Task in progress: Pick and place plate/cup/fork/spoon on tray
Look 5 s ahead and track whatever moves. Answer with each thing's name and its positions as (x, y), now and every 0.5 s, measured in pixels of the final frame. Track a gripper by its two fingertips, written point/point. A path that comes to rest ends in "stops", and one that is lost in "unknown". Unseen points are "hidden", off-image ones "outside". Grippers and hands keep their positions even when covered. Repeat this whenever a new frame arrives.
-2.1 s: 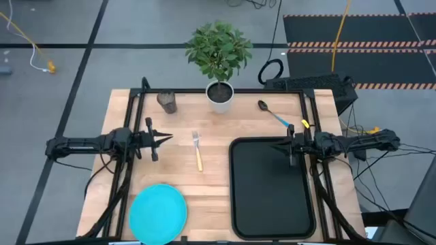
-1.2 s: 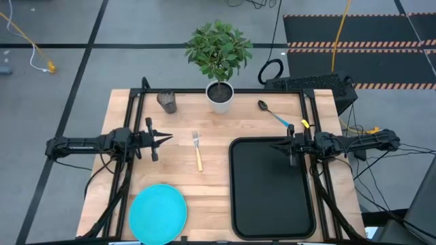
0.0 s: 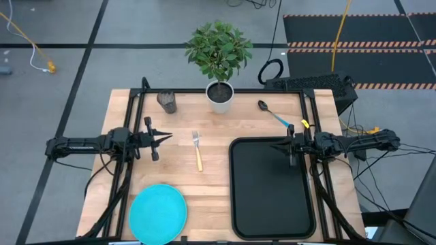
robot's left gripper: (173, 134)/(173, 136) (173, 137)/(173, 139) (173, 133)/(173, 134) (170, 119)/(170, 120) (175, 129)/(175, 131) (190, 121)/(192, 125) (190, 133)/(199, 137) (191, 140)/(201, 142) (194, 148)/(204, 148) (191, 148)/(201, 148) (197, 149)/(199, 149)
robot's right gripper: (270, 146)/(270, 146) (271, 142)/(271, 142) (280, 118)/(280, 118) (283, 115)/(283, 115) (283, 117)/(283, 117) (281, 118)/(282, 117) (283, 116)/(287, 112) (287, 111)/(294, 106) (285, 113)/(292, 108) stops

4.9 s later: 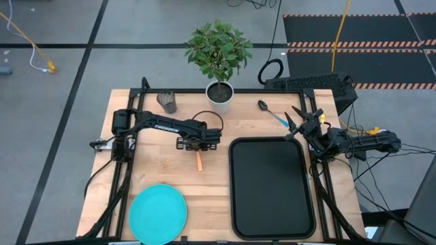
fork with wooden handle: (198, 151) (198, 152) (217, 148) (227, 137) (238, 134) (246, 137) (251, 141) (255, 146) (258, 150) stops
robot's left gripper: (195, 149)/(201, 149) (198, 150)/(199, 150) (220, 142)/(221, 143) (235, 130)/(235, 130) (248, 132)/(248, 132) (254, 137)/(254, 138) (269, 138)/(269, 139) (266, 147)/(266, 148) (264, 146)/(265, 148) (264, 146)/(264, 149) (260, 133)/(260, 137)
robot's right gripper: (284, 114)/(290, 109) (283, 115)/(289, 110) (285, 114)/(291, 109) (293, 107)/(300, 103) (296, 105)/(303, 102) (291, 111)/(297, 107) (288, 115)/(294, 110) (292, 112)/(298, 107) (292, 112)/(298, 108) (291, 113)/(297, 109) (297, 110)/(304, 107)

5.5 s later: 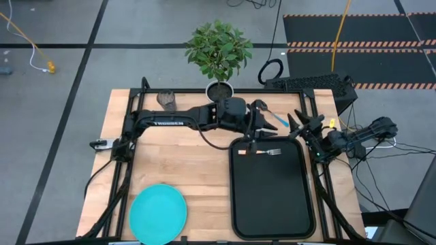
robot's left gripper: (278, 130)/(278, 135) (268, 122)/(269, 126) (212, 108)/(214, 111) (179, 99)/(181, 102) (181, 102)/(183, 104) (195, 102)/(197, 105) (196, 98)/(197, 101) (194, 88)/(196, 91) (193, 94)/(195, 97) stops
robot's right gripper: (288, 115)/(294, 111) (282, 119)/(288, 114) (283, 118)/(289, 114) (285, 116)/(291, 112) (276, 123)/(281, 117) (259, 124)/(264, 118) (257, 126)/(262, 121) (286, 145)/(292, 141) (294, 150)/(301, 148) (280, 151)/(286, 147) (277, 161)/(284, 158)

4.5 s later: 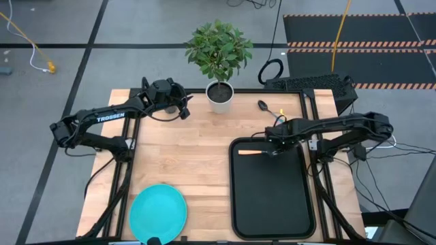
fork with wooden handle: (260, 152) (260, 152) (260, 152) (259, 152) (257, 151) (249, 147) (245, 146) (241, 144) (238, 143) stops
black tray: (271, 189) (271, 189) (271, 189) (272, 188) (269, 187) (264, 182) (260, 180) (257, 178) (254, 176) stops
robot's right gripper: (280, 151)/(286, 147) (277, 161)/(284, 158) (271, 173)/(278, 171) (270, 184)/(276, 181) (267, 179)/(272, 175) (266, 177)/(269, 173) (256, 173)/(259, 168) (260, 164)/(264, 160) (283, 157)/(288, 155) (285, 160)/(290, 158) (284, 160)/(285, 159)

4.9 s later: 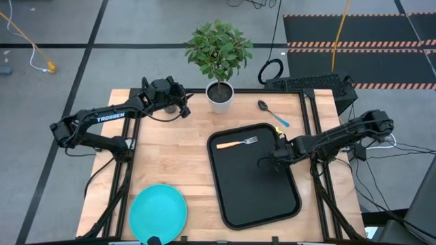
fork with wooden handle: (237, 143) (234, 147) (223, 153) (217, 152) (208, 152) (206, 151) (204, 151) (204, 151) (202, 154) (200, 158) (200, 164)
black tray: (253, 176) (253, 179) (249, 182) (244, 178) (237, 174) (236, 171) stops
robot's left gripper: (192, 91)/(194, 94) (192, 91)/(194, 94) (193, 90)/(194, 93) (193, 89)/(195, 92) (193, 90)/(194, 93) (192, 92)/(193, 95) (192, 93)/(193, 96) (192, 92)/(193, 95) (192, 91)/(194, 94) (192, 92)/(194, 94) (194, 103)/(196, 106)
robot's right gripper: (284, 160)/(286, 159) (283, 159)/(284, 158) (274, 153)/(274, 153) (267, 147)/(267, 147) (257, 141)/(257, 141) (253, 138)/(253, 138) (249, 136)/(250, 134) (252, 141)/(256, 136) (251, 142)/(253, 137) (249, 142)/(249, 140) (245, 134)/(245, 133)

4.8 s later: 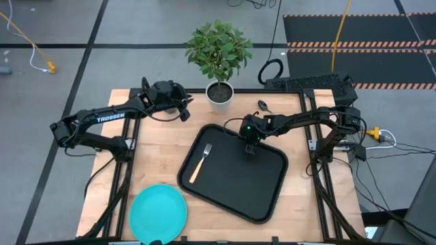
black tray: (233, 173) (232, 169) (231, 166) (230, 163) (229, 162) stops
robot's left gripper: (193, 97)/(194, 99) (199, 114)/(200, 117) (200, 117)/(200, 120) stops
robot's right gripper: (247, 138)/(247, 137) (239, 131)/(239, 129) (232, 130)/(231, 128) (226, 128)/(226, 126) (225, 127)/(225, 125) (224, 126)/(224, 123) (225, 126)/(225, 120) (256, 130)/(260, 125) (272, 144)/(278, 140) (270, 144)/(275, 141) (270, 139)/(275, 136)

